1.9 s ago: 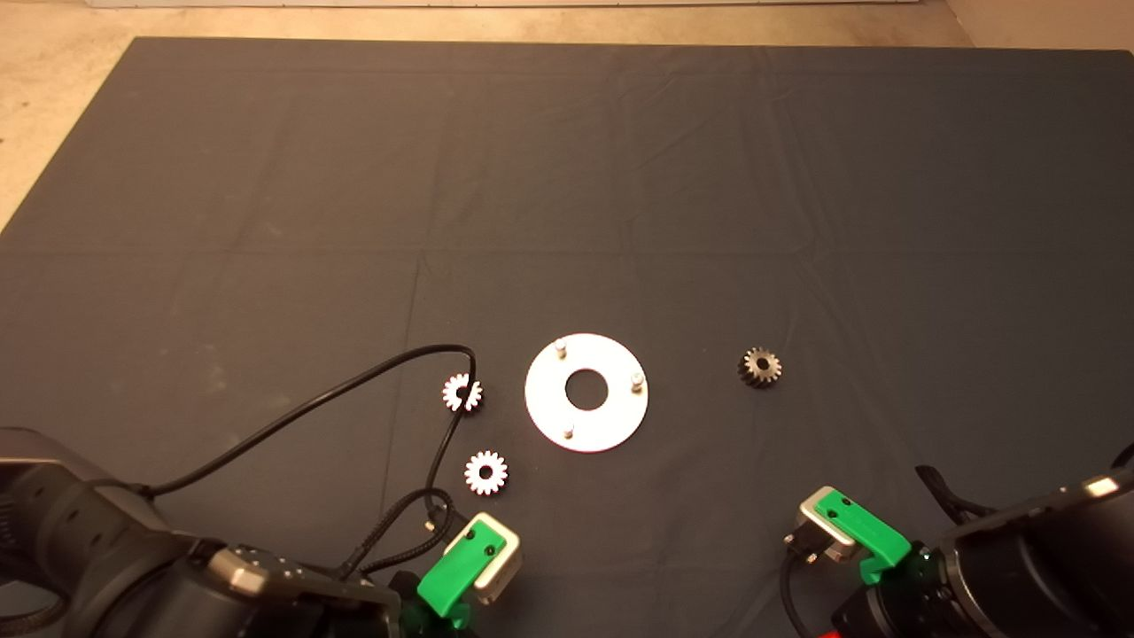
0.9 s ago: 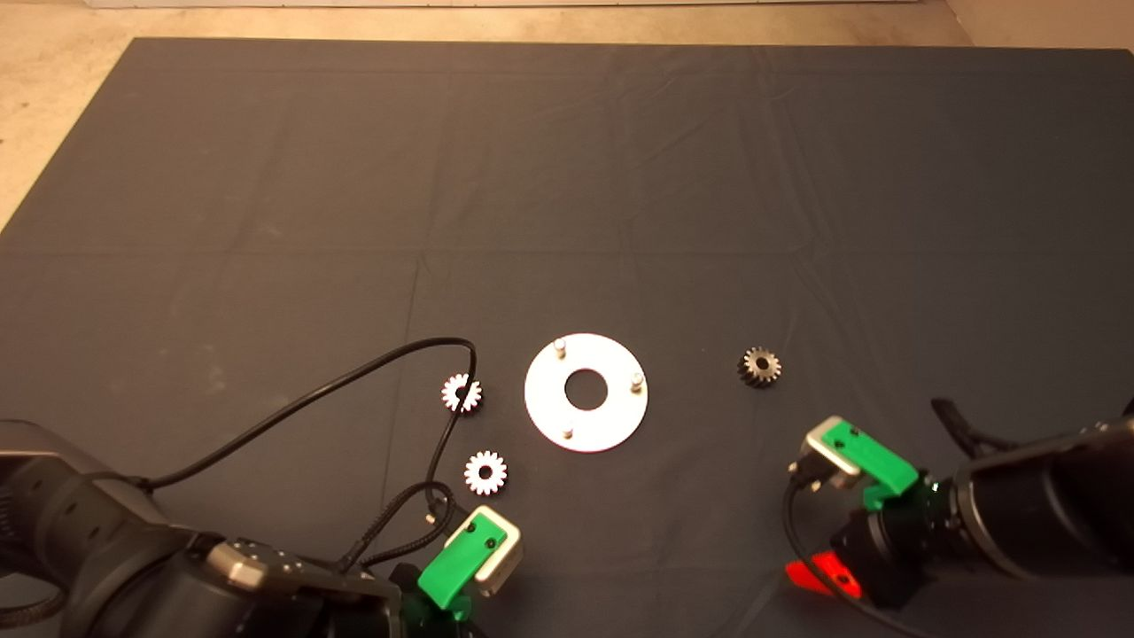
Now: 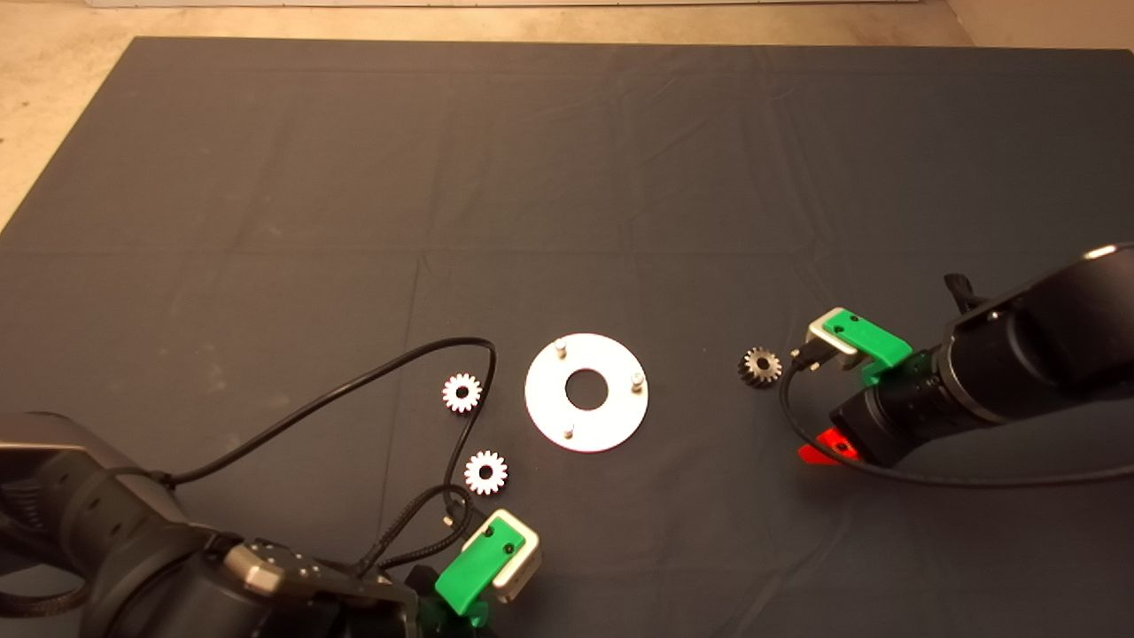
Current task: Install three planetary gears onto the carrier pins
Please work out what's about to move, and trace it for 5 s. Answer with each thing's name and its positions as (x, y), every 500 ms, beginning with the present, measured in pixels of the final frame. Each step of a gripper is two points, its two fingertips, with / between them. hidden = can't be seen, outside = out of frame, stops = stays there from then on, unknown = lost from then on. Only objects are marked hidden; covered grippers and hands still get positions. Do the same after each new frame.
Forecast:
robot's left gripper: (469, 619)/outside (479, 622)/outside (486, 616)/outside (519, 631)/outside stops
robot's right gripper: (810, 458)/(867, 416) (812, 426)/(869, 388) (816, 419)/(871, 380) (778, 405)/(829, 372) (771, 387)/(821, 357) (763, 400)/(812, 370) (758, 403)/(806, 374) (747, 393)/(795, 363) (752, 390)/(793, 363) (755, 394)/(789, 372) (750, 390)/(779, 371)

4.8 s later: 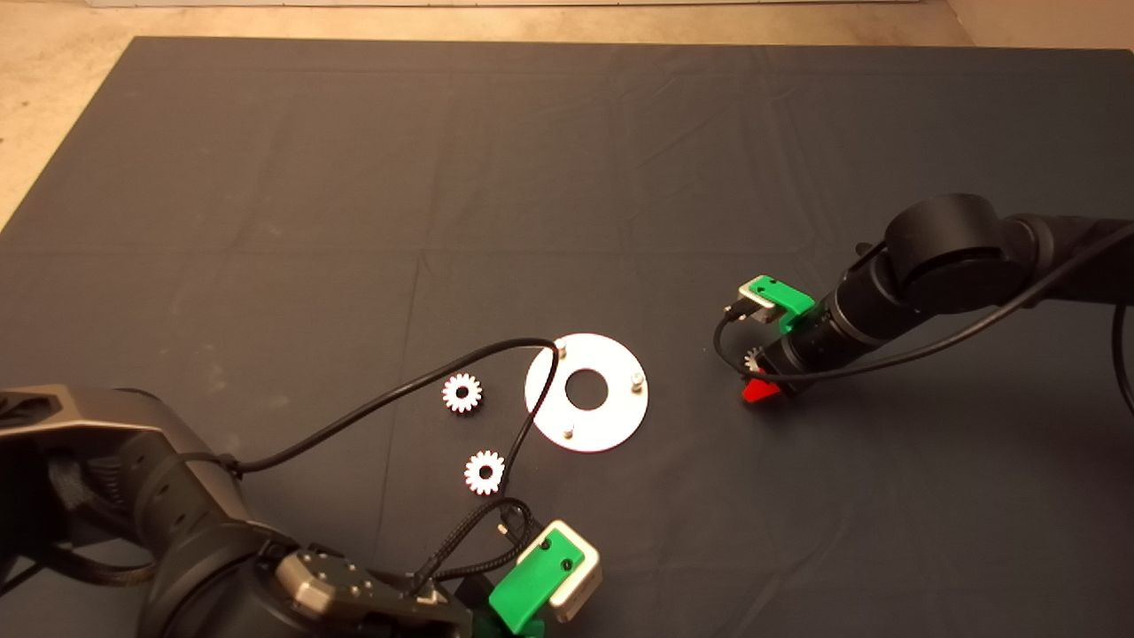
small metal gear: (760, 367) (760, 367) (760, 367) (757, 365) (755, 365) (755, 365) (752, 365) (745, 364) (737, 363) stops
robot's left gripper: (523, 631)/outside (523, 631)/outside (531, 634)/outside (533, 636)/outside (534, 636)/outside (534, 636)/outside (536, 636)/outside outside stops
robot's right gripper: (751, 393)/(782, 372) (752, 388)/(778, 371) (756, 384)/(777, 370) (755, 383)/(776, 370) (749, 382)/(772, 367) (747, 382)/(770, 366) (744, 381)/(767, 365) (744, 378)/(766, 363) (744, 377)/(763, 362) (723, 375)/(740, 358) (728, 376)/(743, 358)

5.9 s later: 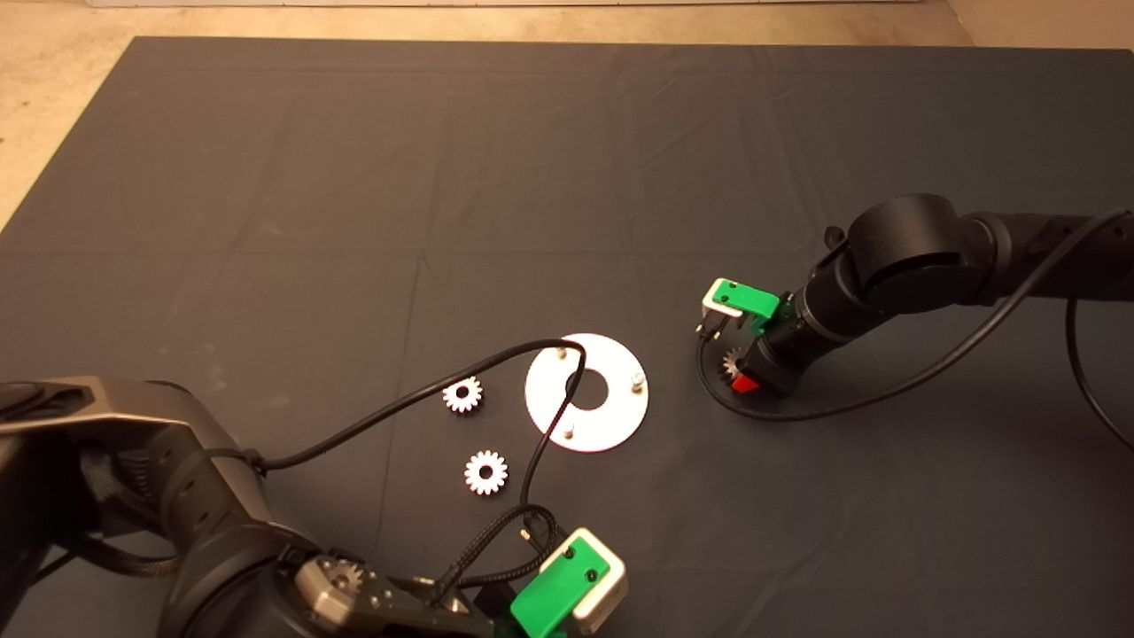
small metal gear: (741, 367) (737, 372) (717, 359) (689, 342) (666, 331) (670, 332) (668, 371) (645, 377) stops
robot's right gripper: (741, 380)/(752, 361) (739, 383)/(749, 364) (711, 380)/(721, 360) (678, 349)/(687, 328) (667, 332)/(677, 311) (674, 348)/(683, 325) (669, 391)/(676, 367) (649, 394)/(656, 370) stops

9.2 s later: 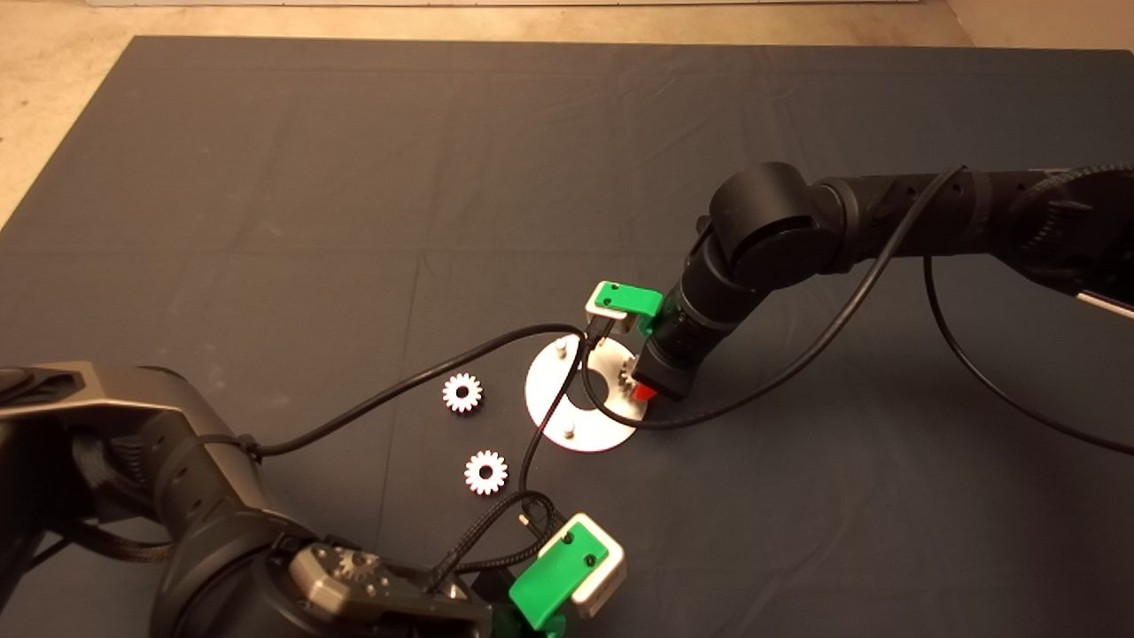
robot's left gripper: (544, 620)/outside (544, 620)/outside (544, 620)/outside (544, 620)/outside (543, 620)/outside (543, 619)/outside (529, 599)/outside (488, 577)/outside (401, 533)/(449, 631) (390, 512)/(433, 607) (405, 483)/(448, 570)
robot's right gripper: (640, 388)/(650, 368) (640, 388)/(650, 367) (640, 389)/(650, 366) (638, 393)/(652, 363) (654, 383)/(672, 346) (728, 385)/(751, 340) (872, 454)/(898, 404) (947, 513)/(983, 464) (929, 469)/(974, 428) (876, 482)/(918, 447) (873, 481)/(915, 446)

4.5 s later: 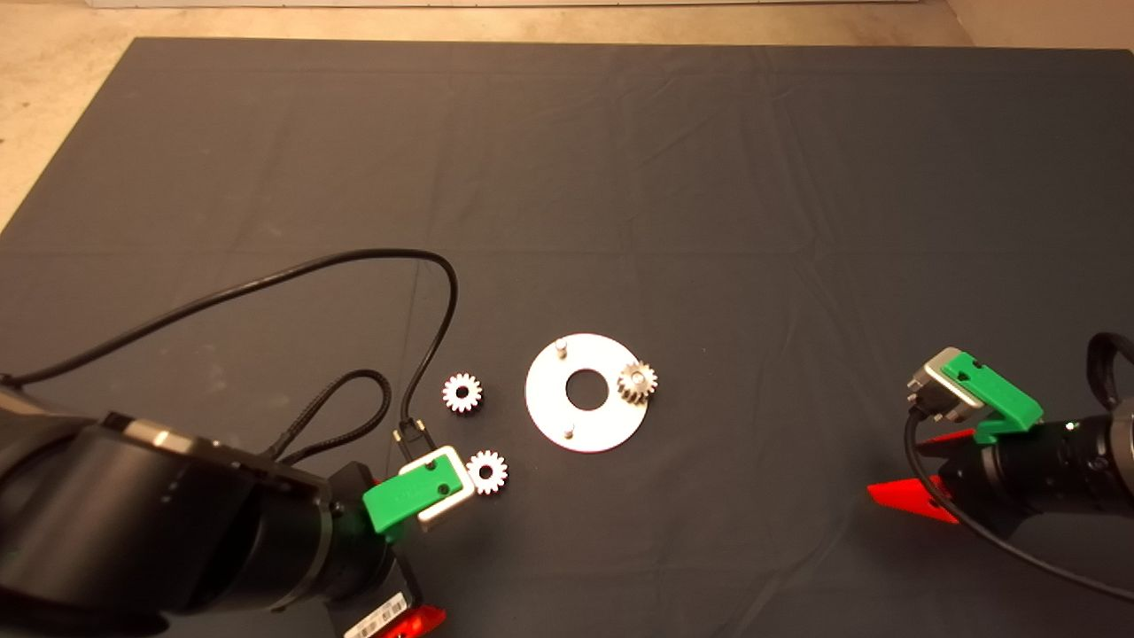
robot's left gripper: (390, 515)/(433, 610) (404, 485)/(447, 571) (414, 463)/(456, 545) (424, 444)/(466, 522) (440, 422)/(485, 496) (444, 426)/(492, 498) (449, 440)/(498, 512) (454, 453)/(503, 524) (463, 453)/(510, 521) (467, 455)/(510, 514) (476, 461)/(514, 511)
robot's right gripper: (876, 483)/(918, 448) (873, 481)/(915, 446) (870, 485)/(911, 449) (862, 494)/(901, 458) (865, 495)/(904, 459) (865, 497)/(904, 461) (862, 497)/(901, 461) (859, 497)/(897, 460) (859, 498)/(897, 462) (865, 501)/(903, 465) (872, 502)/(911, 468)

